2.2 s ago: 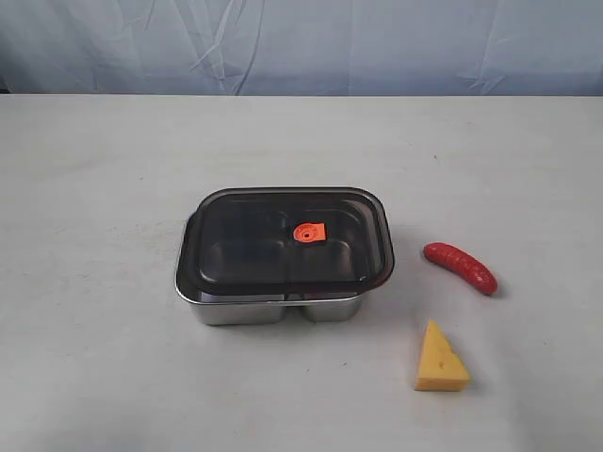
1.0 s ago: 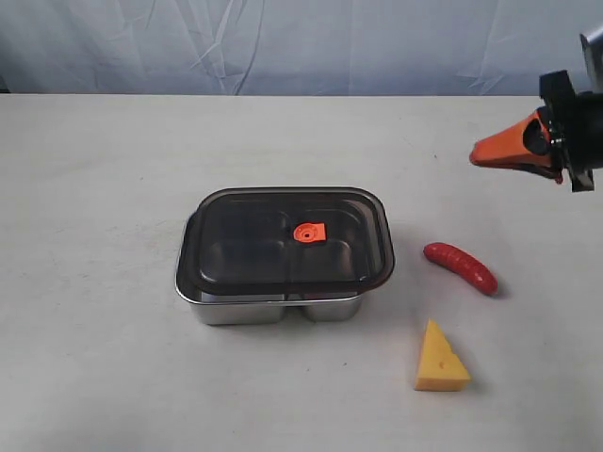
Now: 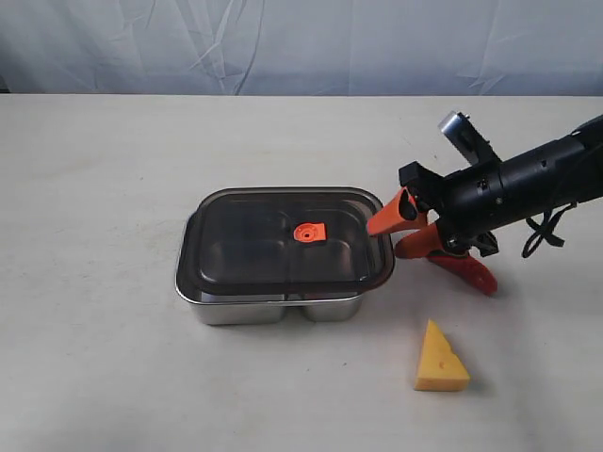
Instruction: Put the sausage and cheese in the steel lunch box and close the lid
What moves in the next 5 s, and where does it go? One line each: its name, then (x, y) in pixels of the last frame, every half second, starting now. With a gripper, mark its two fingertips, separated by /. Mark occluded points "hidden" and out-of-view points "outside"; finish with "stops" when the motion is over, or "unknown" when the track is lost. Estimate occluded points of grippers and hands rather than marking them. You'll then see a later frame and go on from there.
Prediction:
dark transparent lid with orange valve: (293, 240) (290, 242) (294, 218) (297, 194) (378, 156) (509, 160) (586, 209) hidden hidden (571, 348) (571, 348)
robot's right gripper: (367, 229)/(396, 251) (361, 246)/(372, 256) (357, 236)/(366, 245) (363, 187)/(371, 194) (392, 119)/(401, 125) outside outside outside (574, 350)/outside (472, 280)/(509, 261) (450, 273)/(482, 255)

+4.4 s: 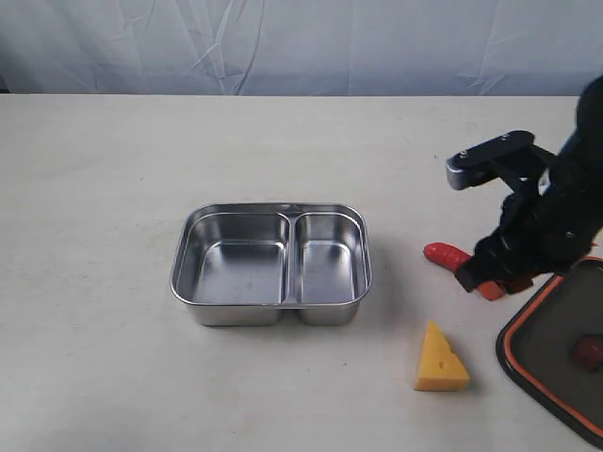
red sausage: (462, 266) (463, 264) (465, 261) (409, 255) (315, 247) (256, 248) (247, 263) (244, 268) stops
yellow cheese wedge: (439, 362) (439, 362) (439, 362) (439, 362) (439, 362) (439, 362) (439, 362) (439, 362) (439, 362) (411, 313) (364, 233)
robot's right gripper: (489, 296)/(527, 274) (451, 268)/(484, 250) (452, 279)/(474, 267) (399, 216)/(425, 205) (305, 203)/(329, 192) (234, 259)/(257, 246) (238, 277)/(279, 259) (308, 215)/(341, 200) (401, 351)/(468, 329) (416, 369)/(449, 358) (342, 217)/(375, 209)

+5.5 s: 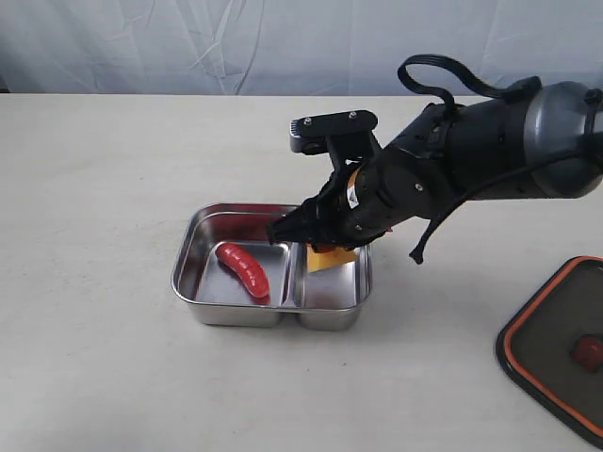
dark transparent lid with orange valve: (571, 348) (571, 348) (571, 348) (571, 348) (571, 348) (571, 348) (571, 348) (571, 348) (571, 349) (571, 350) (575, 282)
yellow cheese wedge: (328, 250) (332, 262) stops
robot's right gripper: (306, 234)/(335, 226) (302, 237)/(353, 225) (461, 281)/(525, 251) (467, 377)/(523, 346) (477, 358)/(504, 350) (484, 353)/(484, 353) (491, 322)/(491, 322) (485, 337)/(530, 336) (476, 354)/(514, 356) (493, 352)/(509, 352) (502, 267)/(520, 268)

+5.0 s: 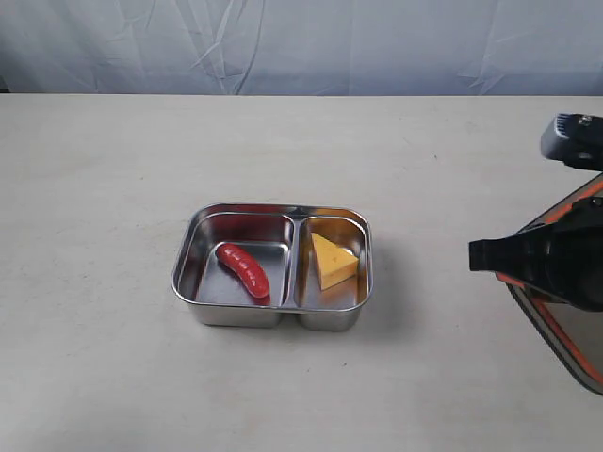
dark transparent lid with orange valve: (575, 282) (579, 278) (575, 284) (533, 228) (472, 180) (431, 179) (437, 164) (434, 165) (417, 170) (408, 172) (399, 178)
robot's left gripper: outside outside outside outside (15, 364)/(17, 373) outside (43, 118)/(70, 153) outside (157, 33)/(157, 33) (235, 253)/(235, 253) (235, 252)/(235, 252)
robot's right gripper: (502, 267)/(519, 268) (515, 271)/(532, 271) (511, 286)/(527, 285) (460, 217)/(474, 219) (431, 119)/(439, 126) (377, 153)/(387, 157) (391, 113)/(400, 120) (379, 135)/(389, 139) (379, 108)/(386, 117) (367, 118)/(374, 126) (360, 127)/(366, 135)

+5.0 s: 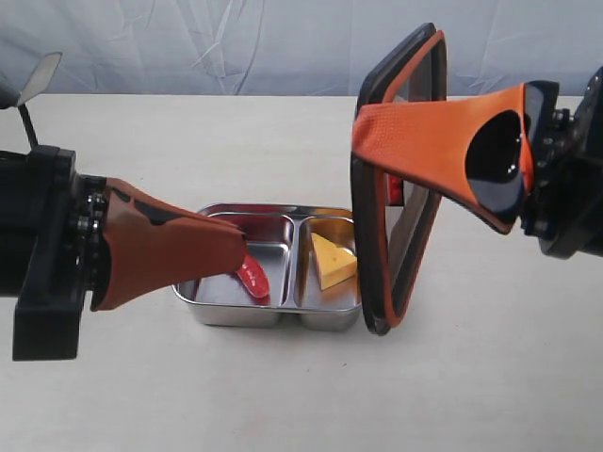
dark transparent lid with orange valve: (399, 179) (399, 180) (397, 182) (390, 175) (389, 137) (385, 141) (383, 144) (384, 144) (390, 140) (399, 135) (405, 128)
robot's left gripper: (235, 252)/(235, 252) (241, 221)/(241, 222) outside outside outside outside (219, 315)/(218, 317) (211, 371)/(210, 373) (221, 329)/(220, 331) (272, 194)/(272, 270) (292, 175)/(298, 250)
robot's right gripper: (360, 128)/(366, 135) (358, 133)/(365, 139) (356, 142)/(362, 147) (353, 121)/(357, 128) (356, 71)/(360, 81) (352, 79)/(356, 89) (352, 79)/(355, 89) (352, 79)/(355, 89) (352, 78)/(356, 88) (354, 71)/(358, 78) (356, 76)/(358, 79)

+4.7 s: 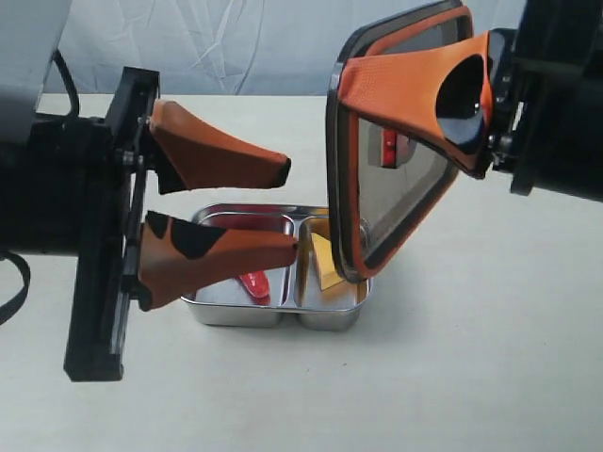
dark transparent lid with orange valve: (401, 137) (408, 122) (415, 108) (417, 104) (417, 108) (414, 109) (414, 109) (390, 121) (361, 135) (325, 132) (268, 155)
robot's left gripper: (284, 176)/(286, 259) (308, 164)/(315, 230) (370, 183)/(390, 248) (373, 176)/(398, 234) (388, 222)/(402, 290) (299, 153)/(330, 193) (340, 161)/(370, 197) (370, 150)/(384, 167) (336, 165)/(344, 185) (254, 128)/(261, 146) (160, 141)/(169, 162)
robot's right gripper: (350, 81)/(352, 84) (361, 73)/(363, 76) (366, 70)/(369, 73) (370, 67)/(372, 70) (374, 66)/(376, 68) (375, 61)/(377, 63) (370, 61)/(373, 63) (345, 73)/(347, 75) (337, 143)/(339, 144) (370, 276)/(370, 276) (455, 244)/(455, 244)

